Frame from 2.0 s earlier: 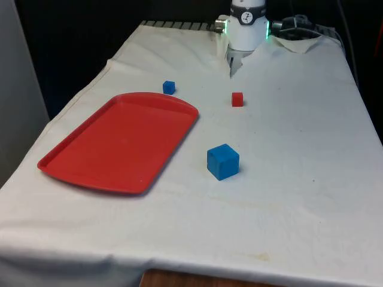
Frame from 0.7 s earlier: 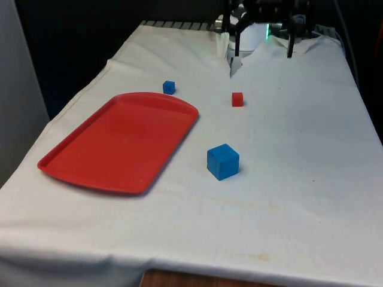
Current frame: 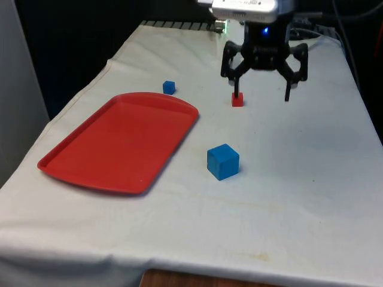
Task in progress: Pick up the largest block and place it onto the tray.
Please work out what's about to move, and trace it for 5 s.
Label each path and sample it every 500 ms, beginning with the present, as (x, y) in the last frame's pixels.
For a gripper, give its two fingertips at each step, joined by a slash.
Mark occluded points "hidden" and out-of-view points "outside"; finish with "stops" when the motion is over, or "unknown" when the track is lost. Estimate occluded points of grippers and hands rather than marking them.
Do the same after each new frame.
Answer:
large blue block: (223, 162) (223, 162) (223, 162) (223, 162) (223, 162) (223, 162) (223, 162) (220, 163) (219, 158) (217, 140) (210, 124)
black two-finger gripper: (236, 97)/(287, 100) (237, 116)/(285, 121) (231, 132)/(276, 141) (219, 139)/(262, 151) (210, 145)/(250, 160) (205, 151)/(242, 169) (208, 154)/(239, 170) (212, 155)/(233, 169) (211, 149)/(232, 164) (209, 129)/(231, 146) (201, 113)/(225, 129)

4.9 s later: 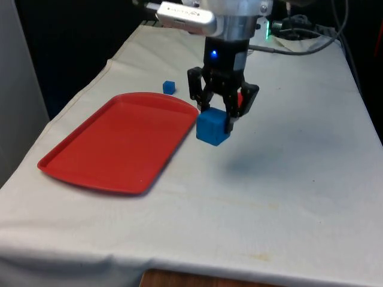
large blue block: (213, 126) (197, 113) (178, 104) (158, 100) (145, 100) (142, 101) (140, 104) (137, 112) (135, 120) (135, 125) (135, 128)
black two-finger gripper: (205, 116)/(228, 132) (188, 103)/(211, 118) (170, 94)/(191, 110) (151, 91)/(171, 106) (138, 91)/(158, 106) (136, 92)/(155, 106) (133, 96)/(152, 110) (131, 103)/(149, 117) (129, 111)/(147, 125) (129, 115)/(146, 129) (128, 118)/(147, 132)

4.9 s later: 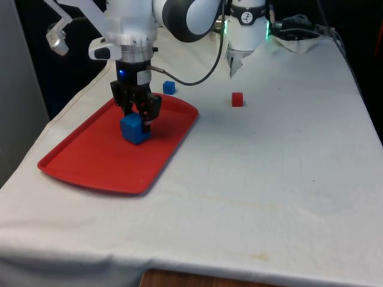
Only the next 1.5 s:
black two-finger gripper: (129, 118)/(146, 132) (125, 118)/(150, 131) (121, 112)/(149, 125) (118, 98)/(147, 109)

